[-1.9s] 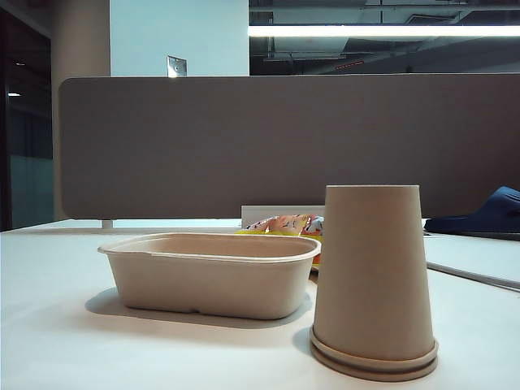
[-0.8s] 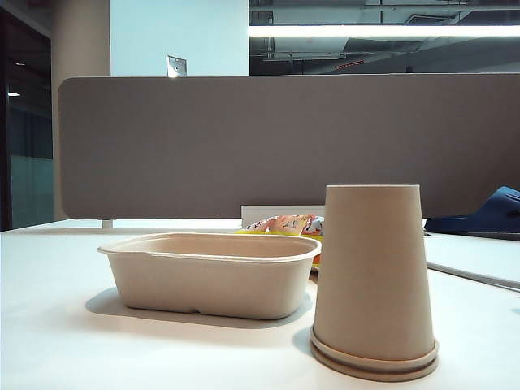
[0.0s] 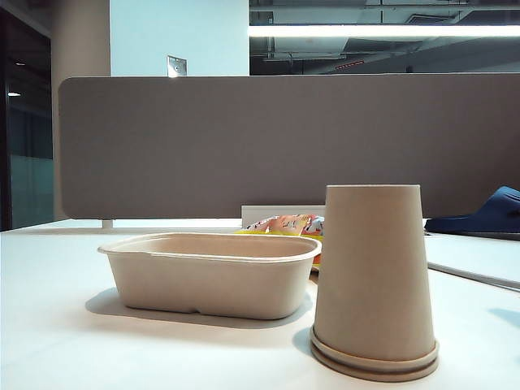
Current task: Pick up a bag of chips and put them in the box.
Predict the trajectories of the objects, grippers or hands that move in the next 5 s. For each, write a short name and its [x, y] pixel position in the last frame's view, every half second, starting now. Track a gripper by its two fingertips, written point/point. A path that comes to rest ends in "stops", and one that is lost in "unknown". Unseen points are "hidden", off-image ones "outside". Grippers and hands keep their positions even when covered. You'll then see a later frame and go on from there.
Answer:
colorful bag of chips: [294, 243] [294, 243] [294, 243] [294, 243] [294, 243] [294, 243] [294, 243] [294, 242] [282, 240] [275, 238] [274, 232]
robot's left gripper: outside outside [173, 32]/outside [195, 68]/[206, 42] [207, 80]/[219, 59] [208, 76]/[220, 55] [210, 72]/[221, 51] stops
robot's right gripper: outside [476, 73]/[479, 75] [404, 159]/[410, 166] [366, 174]/[395, 221] [357, 188]/[391, 248] [335, 197]/[368, 256] [336, 213]/[368, 271] [333, 214]/[363, 271] [327, 224]/[345, 257] [329, 231]/[340, 253] [330, 236]/[336, 245]

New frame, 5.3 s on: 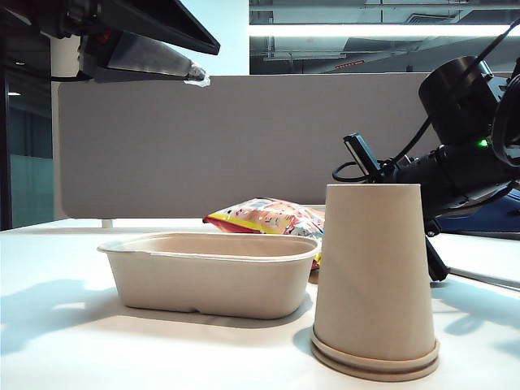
colorful bag of chips: [273, 228] [278, 234] [287, 221] [276, 189] [259, 148] [265, 109] [285, 63] [284, 82] [258, 132] [244, 147] [211, 166]
robot's left gripper: [210, 70]/[222, 50] [210, 70]/[222, 50] [208, 71]/[220, 51] [201, 80]/[214, 63] [192, 86]/[207, 73] [165, 46]/[180, 30] [146, 2]/outside outside outside stops
robot's right gripper: [332, 237]/[332, 237] [324, 221]/[325, 221] [328, 197]/[328, 198] [325, 158]/[325, 158] [314, 112]/[314, 112] [319, 77]/[319, 78] outside outside [311, 85]/[311, 85] [307, 77]/[307, 78] [260, 100]/[261, 100]

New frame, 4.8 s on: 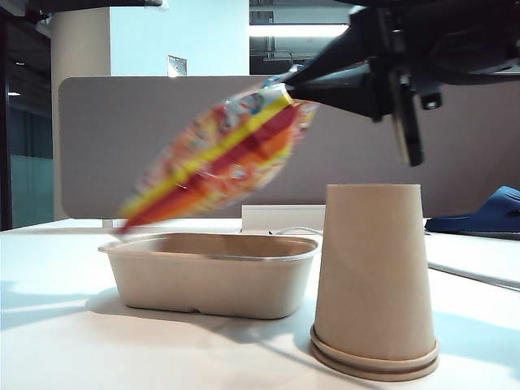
colorful bag of chips: [219, 158] [199, 180] [194, 199] [201, 213] [203, 218] [201, 219] stops
robot's left gripper: outside outside [159, 1]/outside [159, 3]/outside [159, 3]/outside [159, 3]/outside [159, 3]/outside [158, 5]/outside [158, 4]/outside outside outside
robot's right gripper: [274, 87]/[274, 88] [260, 120]/[260, 120] [264, 158]/[264, 158] [277, 186]/[277, 186] [286, 203]/[286, 203] [280, 192]/[282, 195] [279, 198]/[287, 207] [282, 192]/[303, 217] [299, 146]/[319, 171] outside/[405, 19] outside

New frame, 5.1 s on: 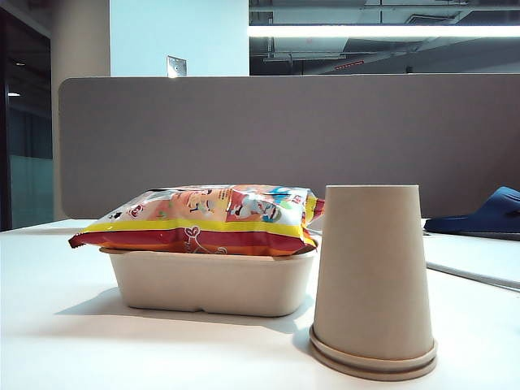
robot's left gripper: outside outside outside outside outside outside/[1, 128] [1, 156]/[8, 154] outside/[4, 176] outside/[3, 177] outside outside

